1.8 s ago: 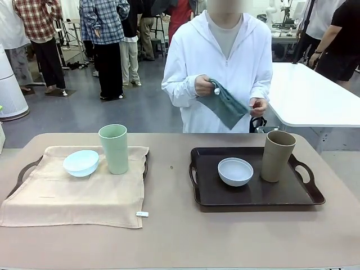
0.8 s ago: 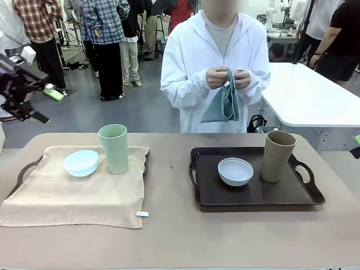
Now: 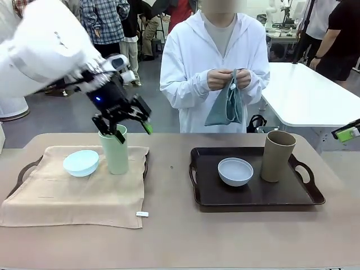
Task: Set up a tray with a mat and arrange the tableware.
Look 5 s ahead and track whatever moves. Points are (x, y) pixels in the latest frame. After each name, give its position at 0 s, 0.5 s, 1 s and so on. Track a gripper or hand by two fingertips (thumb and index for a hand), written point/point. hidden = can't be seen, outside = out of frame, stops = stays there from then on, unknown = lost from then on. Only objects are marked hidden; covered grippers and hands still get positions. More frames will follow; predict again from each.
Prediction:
teal cloth mat: (226, 103) (228, 109) (233, 107) (237, 107) (237, 108) (233, 103) (224, 96) (224, 100) (222, 103) (226, 98) (228, 96)
hand on the left: (232, 71)/(232, 76) (230, 76)/(232, 81) (214, 81)/(215, 86) (196, 82)/(193, 86) (204, 72)/(203, 76) (213, 62)/(213, 67) (223, 53)/(222, 57) (228, 62)/(228, 66) (230, 67)/(229, 72) (231, 61)/(230, 66) (231, 58)/(231, 63)
hand on the right: (237, 71)/(236, 75) (236, 76)/(237, 79) (253, 78)/(252, 83) (272, 80)/(277, 83) (268, 93)/(273, 95) (254, 84)/(256, 87) (232, 62)/(231, 65) (236, 66)/(235, 70) (239, 68)/(238, 73) (240, 60)/(239, 64) (240, 56)/(239, 60)
robot's left gripper: (149, 132)/(124, 142) (164, 149)/(138, 155) (164, 149)/(138, 155) (184, 152)/(157, 154) (210, 159)/(183, 157) (221, 166)/(195, 162) (221, 168)/(195, 164) (227, 171)/(201, 167) (235, 166)/(209, 163) stops
robot's right gripper: (333, 136)/(337, 138) (333, 140)/(339, 144) (333, 140)/(339, 144) (325, 139)/(343, 157) (312, 144)/(331, 162) (310, 146)/(323, 162) (303, 150)/(315, 165) (297, 147)/(306, 160) (290, 149)/(297, 161) (281, 152)/(290, 165) (275, 157)/(285, 169)

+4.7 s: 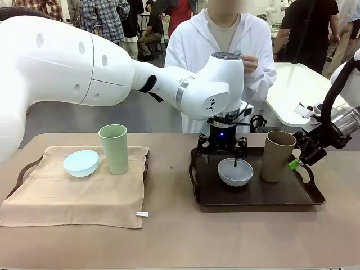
teal cloth mat: (228, 96) (228, 96) (228, 98) (229, 95) (231, 84) (231, 84) (231, 90) (234, 89) (233, 87) (232, 90) (236, 113)
light gray bowl: (236, 172) (236, 172) (236, 172) (236, 172) (236, 172) (235, 170) (234, 163) (236, 141) (238, 120) (240, 114) (240, 115)
tall brown cup: (277, 156) (277, 156) (276, 156) (275, 156) (273, 156) (273, 156) (277, 150) (299, 119) (310, 102) (314, 97) (316, 95)
hand on the left: (231, 57)/(231, 62) (231, 59)/(231, 63) (225, 62)/(225, 67) (213, 61)/(214, 66) (218, 45)/(218, 51) (223, 45)/(223, 50) (225, 55)/(225, 59) (209, 57)/(210, 61) (189, 50)/(191, 55) (179, 48)/(183, 54) (185, 82)/(189, 88)
hand on the right: (240, 55)/(240, 59) (240, 57)/(239, 61) (241, 62)/(240, 65) (245, 61)/(246, 65) (246, 38)/(247, 45) (242, 40)/(243, 47) (240, 56)/(240, 61) (257, 58)/(257, 63) (285, 48)/(283, 54) (297, 47)/(293, 53) (295, 84)/(292, 90)
robot's left gripper: (235, 165)/(209, 162) (235, 164)/(208, 161) (233, 163)/(208, 161) (230, 167)/(205, 165) (218, 171)/(216, 171) (218, 169)/(216, 169) (218, 167)/(217, 167) (216, 151)/(215, 151) (219, 114)/(218, 114) stops
robot's right gripper: (279, 155)/(289, 167) (273, 158)/(282, 169) (269, 159)/(278, 171) (266, 161)/(276, 173) (266, 167)/(267, 169) (265, 164)/(269, 170) (265, 161)/(273, 171) (280, 134)/(289, 147) (299, 105)/(310, 121) stops

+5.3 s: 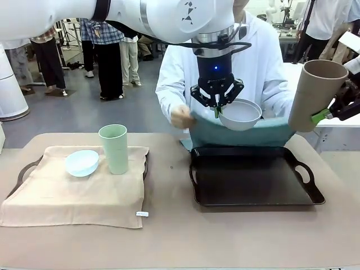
teal cloth mat: (241, 133) (248, 156) (255, 179) (257, 187) stops
light gray bowl: (240, 115) (240, 115) (240, 115) (240, 115) (240, 115) (240, 115) (236, 132) (231, 154) (229, 156) (230, 161) (228, 165)
tall brown cup: (316, 95) (316, 95) (316, 95) (316, 95) (316, 95) (316, 95) (303, 117) (288, 144) (285, 147) (282, 152) (282, 154)
hand on the left: (192, 115)/(196, 121) (194, 142)/(194, 151) (195, 170)/(192, 181) (193, 170)/(190, 180) (190, 151)/(187, 158) (186, 133)/(185, 137) outside outside outside outside outside
hand on the right: (294, 118)/(294, 124) (305, 146)/(309, 155) (315, 175)/(324, 187) (308, 173)/(316, 184) (288, 152)/(294, 160) (268, 131)/(272, 135) outside outside outside outside outside
robot's left gripper: (220, 115)/(218, 116) (220, 115)/(218, 116) (220, 115)/(218, 116) (220, 115)/(218, 116) (220, 115)/(218, 116) (220, 115)/(218, 116) (218, 129)/(216, 129) (214, 154)/(213, 154) (213, 157)/(212, 157) (215, 162)/(214, 163) (217, 166)/(206, 167)
robot's right gripper: (300, 104)/(310, 119) (300, 104)/(310, 119) (300, 104)/(310, 119) (300, 104)/(310, 119) (300, 104)/(311, 119) (300, 104)/(311, 119) (293, 124)/(303, 139) (278, 148)/(286, 162) (275, 151)/(282, 165) (273, 156)/(280, 169) (273, 156)/(282, 171)

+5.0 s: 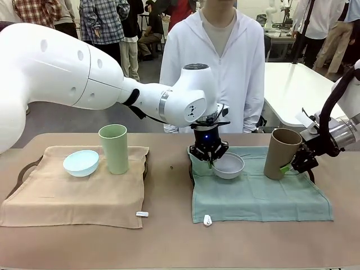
robot's left gripper: (217, 166)/(206, 167) (217, 165)/(204, 166) (224, 151)/(202, 154) (218, 141)/(193, 141) (206, 129)/(179, 124) (204, 120)/(177, 115) (205, 122)/(177, 117) (205, 122)/(177, 117) (205, 122)/(177, 117) (156, 114)/(131, 111) (91, 103)/(71, 110)
robot's right gripper: (273, 156)/(282, 171) (277, 154)/(286, 169) (296, 153)/(303, 165) (310, 138)/(307, 146) (333, 129)/(321, 136) (334, 118)/(318, 125) (334, 121)/(319, 128) (333, 121)/(318, 128) (334, 121)/(318, 128) (351, 122)/(334, 126) outside

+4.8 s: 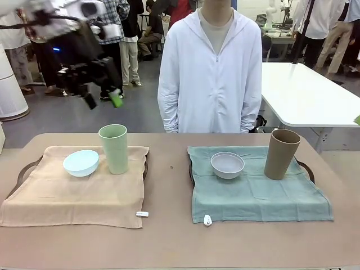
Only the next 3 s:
robot's left gripper: (117, 106)/(95, 108) (64, 106)/(47, 117) (65, 108)/(48, 118) (14, 92)/(8, 111) outside outside outside
robot's right gripper: outside/(358, 125) outside outside outside outside outside outside

